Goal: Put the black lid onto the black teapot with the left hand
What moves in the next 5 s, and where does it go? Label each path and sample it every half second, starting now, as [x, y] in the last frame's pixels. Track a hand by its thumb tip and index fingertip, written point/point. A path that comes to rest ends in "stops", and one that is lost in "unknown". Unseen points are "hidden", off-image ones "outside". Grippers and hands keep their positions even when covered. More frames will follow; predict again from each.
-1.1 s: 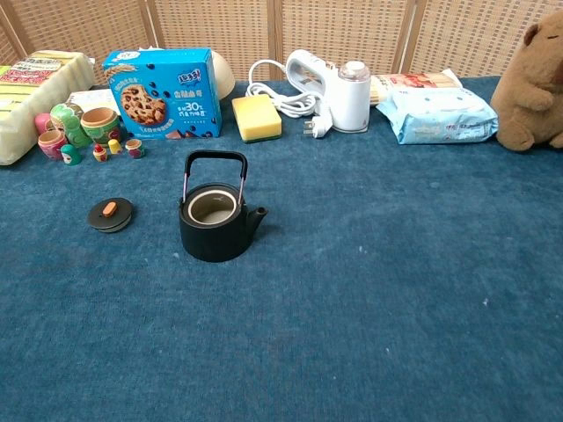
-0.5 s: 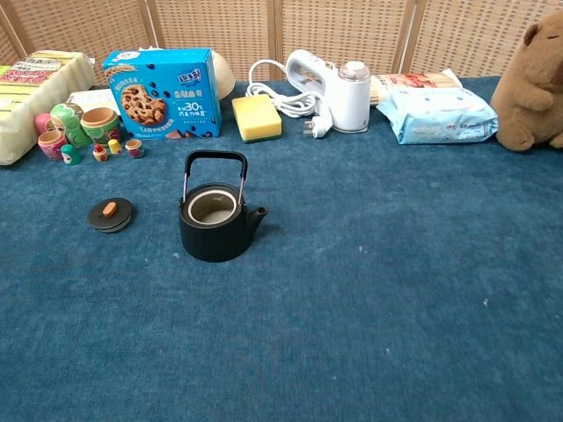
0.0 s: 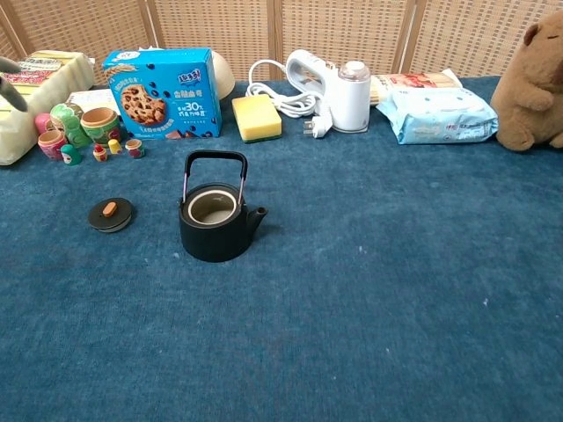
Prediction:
black teapot lid with orange knob: [110, 215] [110, 215] [110, 215] [110, 215] [110, 215] [110, 215] [105, 202] [98, 181] [120, 160] [165, 169] [193, 186]
silver five-fingered robot hand: [0, 171]/[25, 109] [39, 203]/[86, 146] [77, 224]/[125, 172] [84, 225]/[129, 174] [87, 231]/[133, 183] [92, 232]/[133, 195] [86, 219]/[127, 187] [77, 200]/[120, 166] [97, 179]/[147, 147] [138, 183]/[194, 157] [167, 199]/[221, 176]

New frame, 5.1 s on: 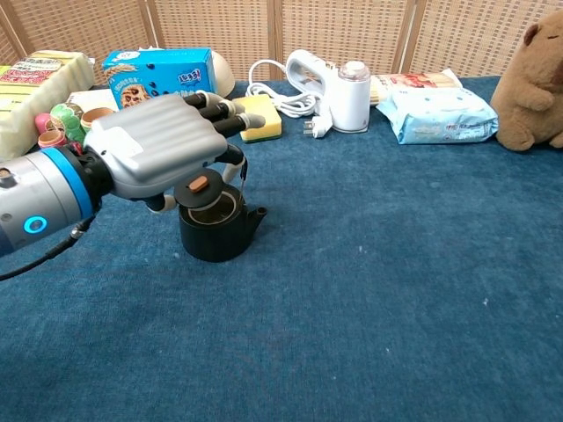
black teapot lid with orange knob: [199, 190] [208, 194] [211, 200] [213, 202] stops
silver five-fingered robot hand: [173, 202]/[226, 180] [183, 207]/[235, 185] [186, 212]/[240, 182] [189, 205]/[248, 162] [197, 186]/[256, 137] [212, 178]/[269, 130] [224, 186]/[279, 140] [225, 187]/[280, 141] [211, 172]/[269, 119] [156, 119]/[224, 40] outside

